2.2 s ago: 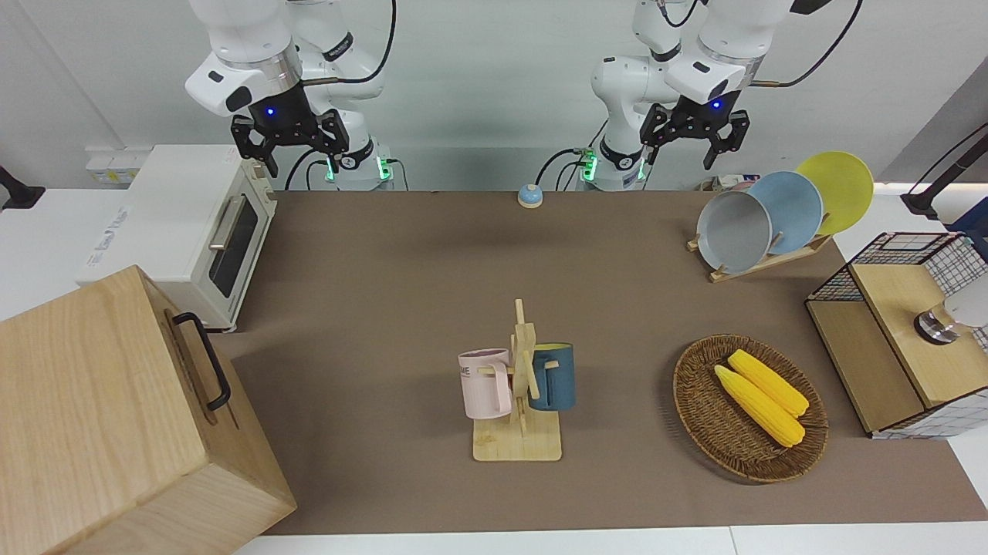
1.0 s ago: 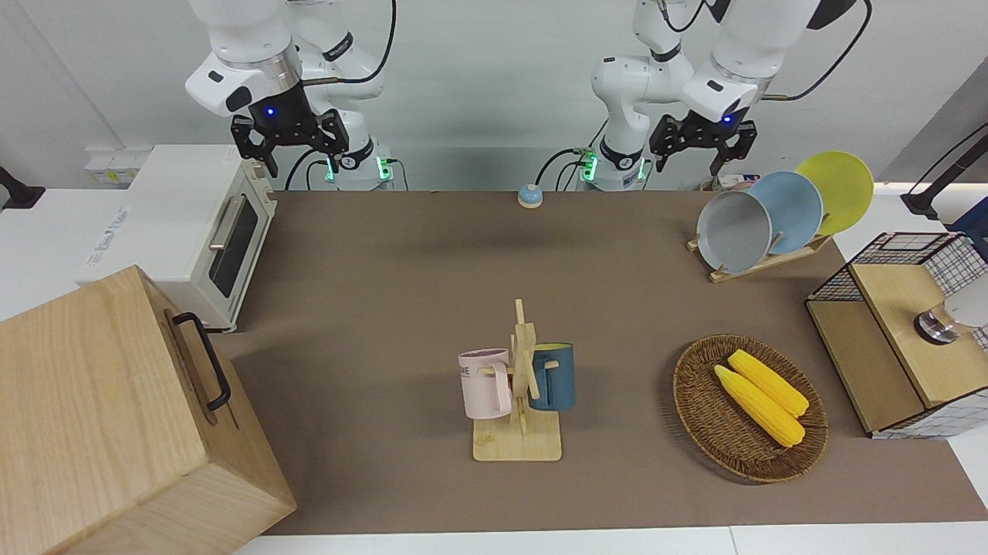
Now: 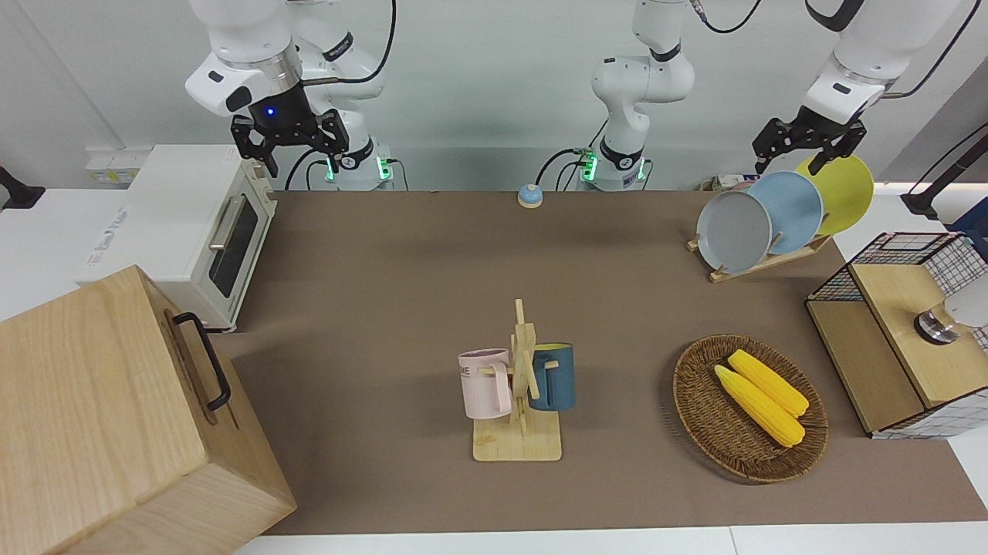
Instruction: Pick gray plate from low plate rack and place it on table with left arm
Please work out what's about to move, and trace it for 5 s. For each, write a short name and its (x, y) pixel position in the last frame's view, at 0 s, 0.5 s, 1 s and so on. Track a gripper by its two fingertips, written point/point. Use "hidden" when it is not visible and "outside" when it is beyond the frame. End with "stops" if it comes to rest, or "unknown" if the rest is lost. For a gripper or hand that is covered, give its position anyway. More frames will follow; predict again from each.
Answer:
gray plate: (733, 231) (733, 231) (733, 231) (733, 231) (733, 231) (733, 231) (733, 230) (733, 225) (726, 207) (706, 189) (680, 180)
robot's left gripper: (760, 170)/(810, 171) (767, 188)/(814, 186) (759, 204)/(803, 202) (750, 214)/(793, 212) (745, 223)/(785, 220) (741, 224)/(778, 222) (756, 226)/(762, 226) (754, 223)/(759, 223) (743, 202)/(749, 201) (726, 181)/(732, 180) (699, 174)/(704, 174)

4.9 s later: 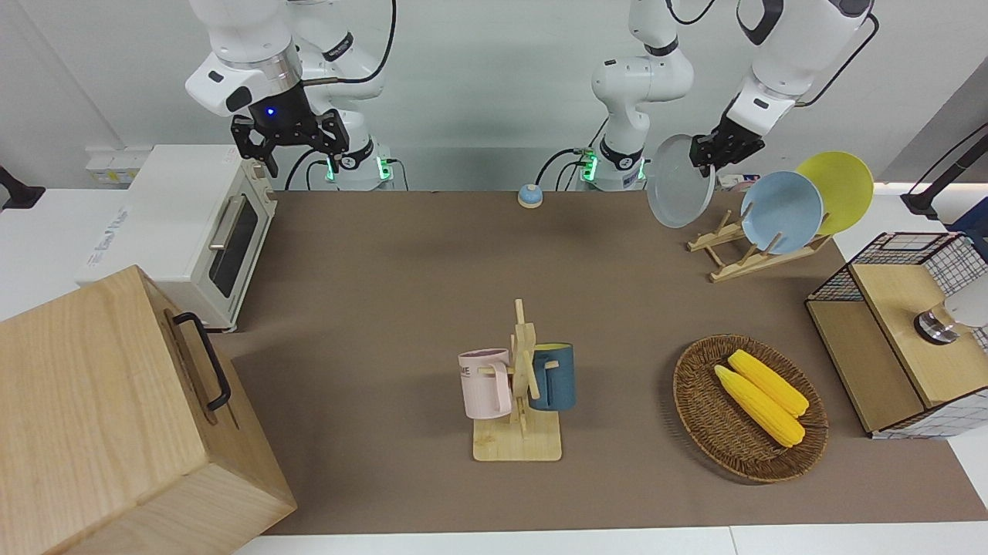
gray plate: (681, 180) (675, 177) (661, 184) (652, 198) (644, 213) (637, 226) (634, 229) (632, 232) (632, 237) (632, 242) (628, 250)
robot's left gripper: (702, 175)/(707, 175) (699, 173)/(704, 174) (688, 182)/(692, 184) (676, 202)/(679, 203) (667, 217)/(670, 218) (660, 225)/(663, 226) (654, 229)/(657, 231) (654, 233)/(658, 234) (647, 231)/(665, 238) (647, 229)/(676, 240) (657, 229)/(689, 241)

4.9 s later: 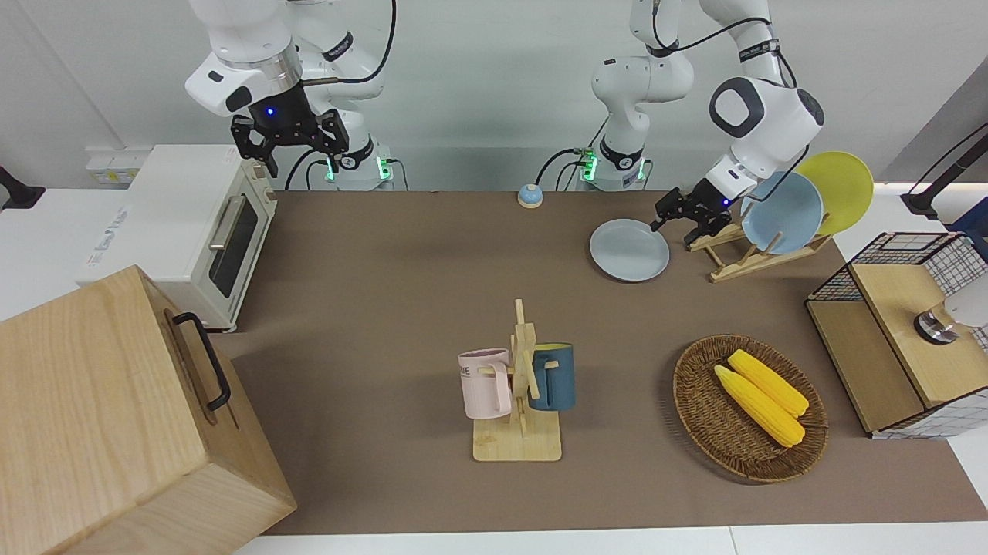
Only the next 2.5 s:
robot's left gripper: (654, 230)/(686, 241) (682, 212)/(719, 222) (709, 180)/(750, 191) (720, 153)/(764, 163) (706, 151)/(757, 153) (709, 151)/(760, 152)

